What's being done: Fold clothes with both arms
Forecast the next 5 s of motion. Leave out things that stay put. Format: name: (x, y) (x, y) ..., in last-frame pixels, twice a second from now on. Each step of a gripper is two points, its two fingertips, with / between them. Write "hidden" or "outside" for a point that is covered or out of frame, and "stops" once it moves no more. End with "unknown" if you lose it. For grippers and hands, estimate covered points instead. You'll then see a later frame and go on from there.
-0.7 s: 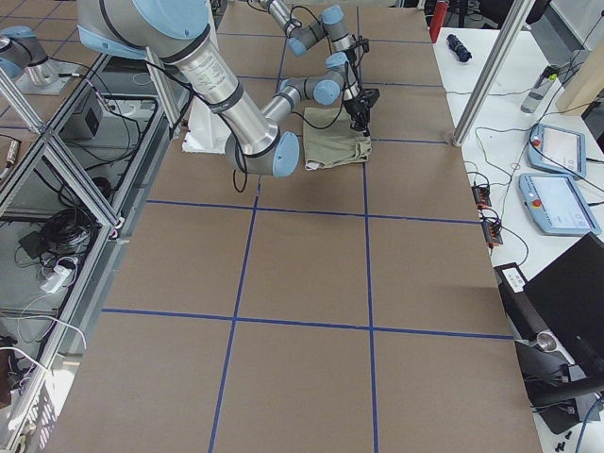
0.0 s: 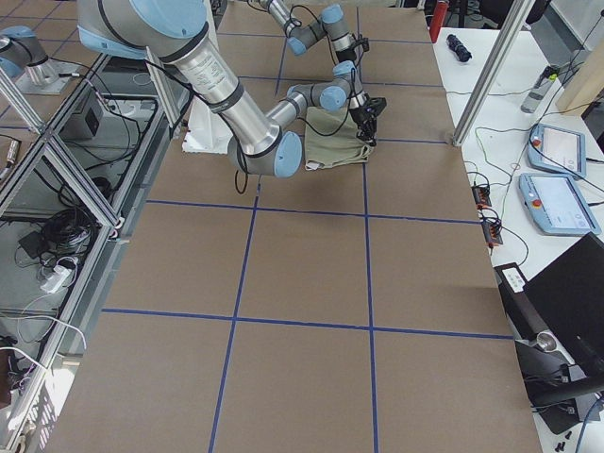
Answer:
robot's left gripper: (358, 86)/(358, 93) (358, 86)/(357, 93) (357, 86)/(356, 93) (355, 67)/(352, 75) (365, 19)/(357, 30) outside outside outside/(327, 2) outside/(327, 2) outside outside
robot's right gripper: (374, 146)/(374, 146) (377, 148)/(377, 149) (385, 133)/(381, 143) (392, 139)/(394, 155) (393, 179)/(403, 199) (357, 257)/(368, 286) (312, 294)/(316, 327) (305, 295)/(308, 329) stops

